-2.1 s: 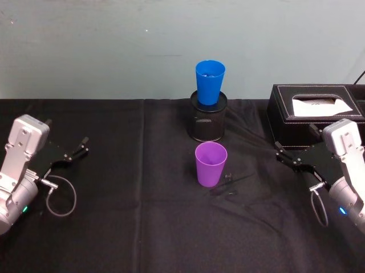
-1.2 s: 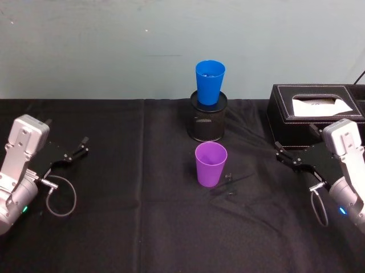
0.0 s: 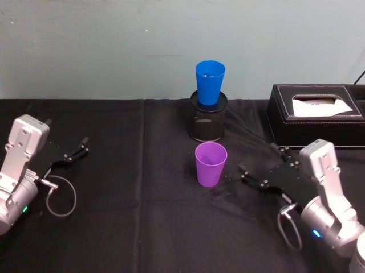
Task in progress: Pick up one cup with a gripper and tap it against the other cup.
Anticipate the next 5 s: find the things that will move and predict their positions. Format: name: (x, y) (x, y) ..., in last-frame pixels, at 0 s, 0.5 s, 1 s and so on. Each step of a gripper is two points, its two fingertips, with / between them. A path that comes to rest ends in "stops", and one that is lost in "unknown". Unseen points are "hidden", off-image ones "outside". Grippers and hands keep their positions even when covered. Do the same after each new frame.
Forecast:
purple plastic cup: (210, 164) (210, 164) (207, 163) (204, 163) (202, 163) (206, 156) (211, 146) (218, 137) (227, 133) stops
robot's right gripper: (243, 165)/(273, 146) (218, 171)/(246, 152) (201, 170)/(229, 151) (188, 167)/(215, 148) (185, 162)/(212, 144) (184, 160)/(207, 145) (187, 154)/(207, 140) (202, 131)/(224, 117) (210, 127)/(232, 115) stops

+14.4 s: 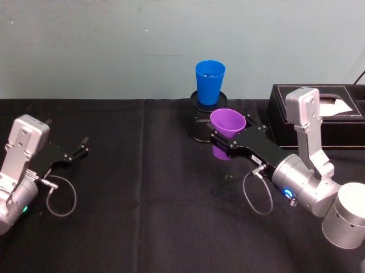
purple plastic cup: (227, 133) (227, 133) (227, 133) (227, 133) (227, 133) (223, 121) (215, 108) (214, 103) (217, 101) stops
robot's right gripper: (209, 127)/(231, 115) (209, 127)/(231, 115) (209, 127)/(231, 115) (209, 127)/(231, 115) (209, 127)/(231, 115) (206, 112)/(229, 102) (198, 100)/(219, 91) (198, 94)/(220, 86) (200, 91)/(222, 83) stops

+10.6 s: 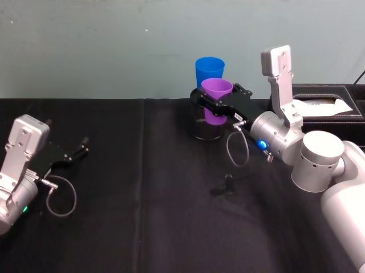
purple plastic cup: (217, 101) (217, 101) (217, 101) (217, 101) (217, 101) (217, 102) (217, 105) (217, 108) (220, 132) (217, 149) (213, 163)
robot's right gripper: (200, 91)/(222, 84) (200, 91)/(222, 84) (200, 91)/(222, 84) (200, 91)/(222, 84) (200, 91)/(222, 84) (200, 91)/(222, 84) (200, 91)/(222, 84) (200, 93)/(222, 85) (203, 125)/(225, 114) (201, 154)/(224, 142) (196, 157)/(219, 145)

